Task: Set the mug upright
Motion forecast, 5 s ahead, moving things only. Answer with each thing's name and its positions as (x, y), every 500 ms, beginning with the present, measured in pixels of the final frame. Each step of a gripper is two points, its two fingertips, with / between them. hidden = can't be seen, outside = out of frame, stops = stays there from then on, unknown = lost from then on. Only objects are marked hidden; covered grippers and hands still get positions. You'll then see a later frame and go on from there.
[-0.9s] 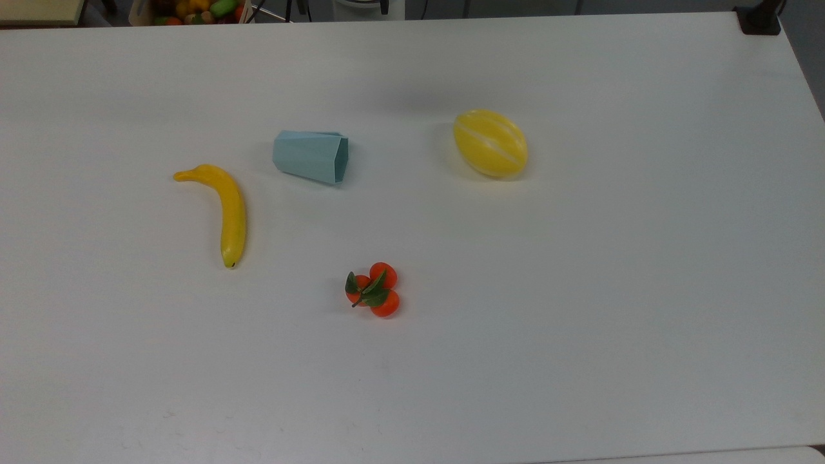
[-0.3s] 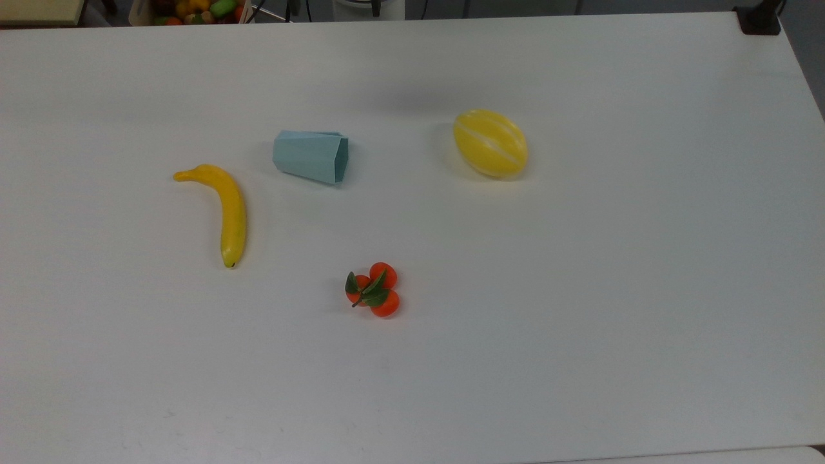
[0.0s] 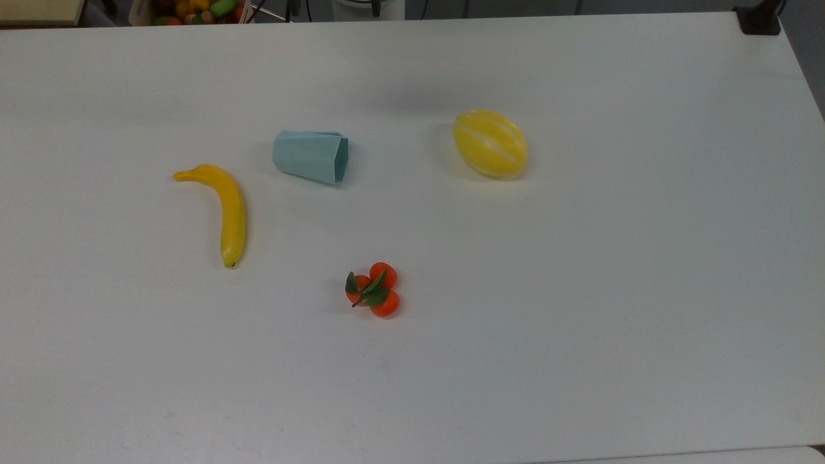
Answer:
light blue hexagonal mug: (311, 156) (311, 156) (311, 156) (311, 156) (311, 156) (311, 156) (311, 156) (311, 156) (310, 153) (327, 145) (358, 135)
gripper: (300, 13)/(373, 13) (293, 13)/(365, 14) (285, 11)/(359, 13) (298, 31)/(369, 36) (341, 87)/(401, 101) (337, 124)/(389, 144) (321, 135)/(368, 160) (296, 136)/(330, 159) (299, 142)/(310, 150) (307, 140)/(311, 142) (328, 126)/(333, 127)

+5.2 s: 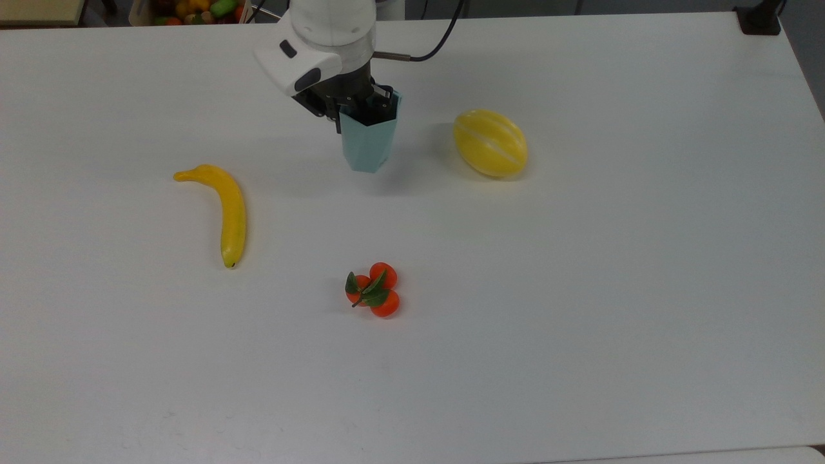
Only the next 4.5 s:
light blue hexagonal mug: (369, 131) (375, 135) (364, 147) (362, 158) (364, 166) stops
gripper: (343, 130)/(348, 130) (353, 147)/(358, 145) (341, 162)/(345, 160) (340, 175)/(345, 173) (334, 186)/(353, 175) (315, 189)/(366, 163) (294, 98)/(359, 81) outside/(368, 6) outside outside

